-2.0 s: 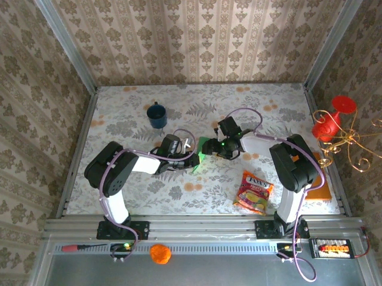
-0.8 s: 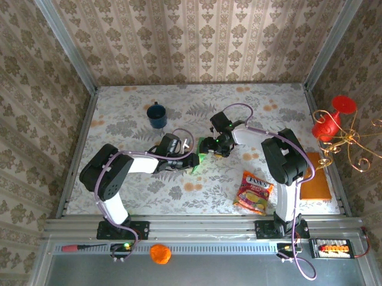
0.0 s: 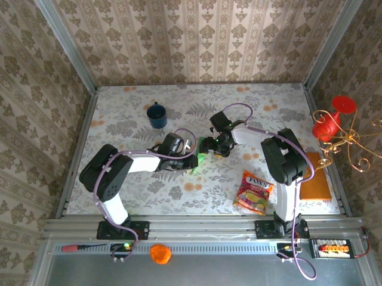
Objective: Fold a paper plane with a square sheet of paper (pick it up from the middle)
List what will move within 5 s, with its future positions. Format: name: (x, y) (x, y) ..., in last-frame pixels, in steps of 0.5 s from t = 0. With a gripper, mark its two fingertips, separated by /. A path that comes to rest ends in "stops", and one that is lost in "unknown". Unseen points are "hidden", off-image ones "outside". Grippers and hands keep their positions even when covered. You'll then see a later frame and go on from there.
robot's right gripper: (203, 153)/(216, 155) (204, 150)/(216, 151) (202, 147)/(216, 144) stops

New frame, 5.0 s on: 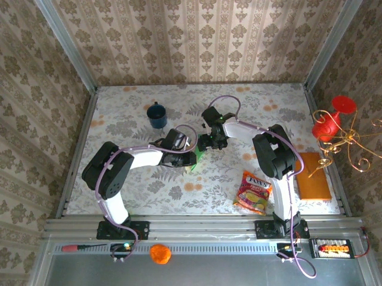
robot's right gripper: (204, 149)/(217, 146) (206, 148)/(217, 146) (213, 147)/(223, 148) (200, 152)/(202, 153) (197, 150)/(199, 150) (200, 151)/(201, 151) stops

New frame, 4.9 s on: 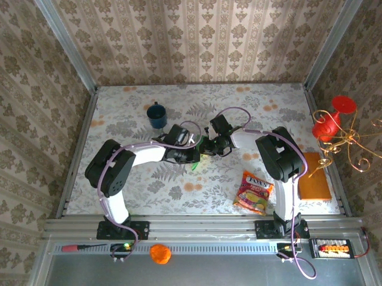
robot's left gripper: (198, 159)/(200, 159) (199, 161)/(201, 161) (199, 162)/(201, 162) (200, 164)/(201, 164) (200, 166)/(201, 166) (199, 168)/(201, 168) (200, 169)/(201, 169) (199, 175)/(201, 175) (196, 163)/(196, 163) (198, 160)/(198, 160) (198, 161)/(198, 161)

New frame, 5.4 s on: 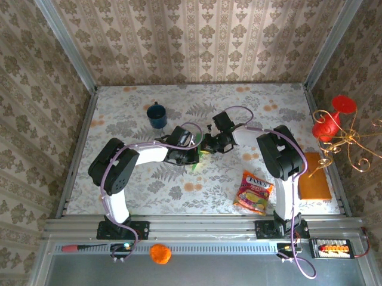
robot's left gripper: (198, 161)/(198, 161) (199, 161)/(199, 161) (198, 168)/(199, 168) (192, 171)/(193, 171) (196, 163)/(196, 163) (195, 165)/(196, 165) (195, 164)/(195, 164) (195, 165)/(195, 165) (195, 163)/(195, 163) (198, 152)/(198, 152) (196, 153)/(196, 153)

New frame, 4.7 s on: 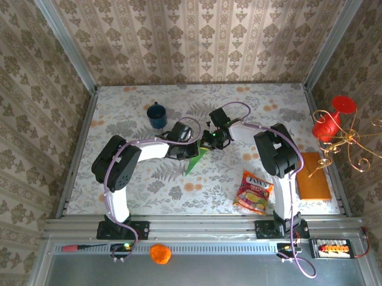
robot's left gripper: (197, 153)/(197, 153) (196, 153)/(196, 153) (196, 153)/(196, 153) (196, 153)/(196, 153) (197, 153)/(197, 153) (197, 153)/(197, 153) (198, 152)/(198, 152) (204, 154)/(204, 154) (203, 157)/(203, 157) (196, 168)/(196, 168) (176, 156)/(182, 154)
robot's right gripper: (203, 146)/(203, 146) (204, 148)/(204, 148) (203, 150)/(203, 150) (210, 140)/(210, 140) (217, 134)/(217, 134) (207, 142)/(207, 142) (206, 145)/(206, 145) (206, 145)/(206, 145) (206, 145)/(206, 145) (206, 145)/(206, 145) (202, 136)/(208, 138)

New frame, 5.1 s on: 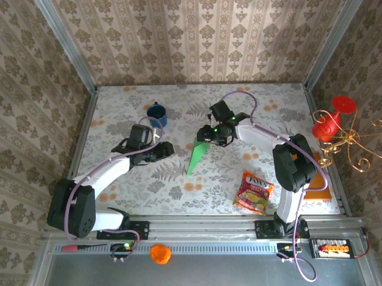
green folded paper plane: (198, 153) (198, 153) (198, 153) (198, 154) (199, 152) (189, 148) (180, 150) (185, 154) (189, 155) stops
robot's left gripper: (166, 154)/(174, 150) (148, 158)/(163, 152) (147, 160)/(163, 154) (147, 161)/(163, 155) (145, 161)/(160, 154) (140, 160)/(154, 150) (144, 161)/(158, 151) (161, 160)/(175, 152) (176, 158)/(187, 152) (181, 154)/(185, 152) (182, 152)/(183, 152)
robot's right gripper: (200, 140)/(209, 141) (194, 149)/(206, 151) (197, 148)/(207, 151) (202, 151)/(208, 152) (208, 149)/(208, 149) (194, 136)/(194, 136) (187, 149)/(187, 149) (197, 152)/(197, 152) (200, 153)/(200, 153) (200, 153)/(200, 153) (201, 148)/(201, 148)

